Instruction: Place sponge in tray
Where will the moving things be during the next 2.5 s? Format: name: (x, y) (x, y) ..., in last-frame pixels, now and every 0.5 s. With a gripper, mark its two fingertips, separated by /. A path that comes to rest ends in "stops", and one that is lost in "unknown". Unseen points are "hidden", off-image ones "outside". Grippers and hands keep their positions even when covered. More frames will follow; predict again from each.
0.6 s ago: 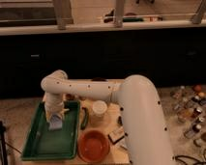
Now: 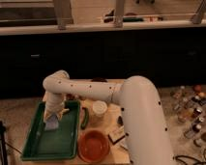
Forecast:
blue sponge: (52, 122) (52, 122) (53, 122) (54, 121) (53, 122) (57, 125)
robot's right gripper: (61, 122)/(44, 123) (58, 122)/(47, 123) (56, 122)/(48, 123) (56, 122)/(47, 122) (59, 122)/(44, 123) (63, 122)/(39, 123)

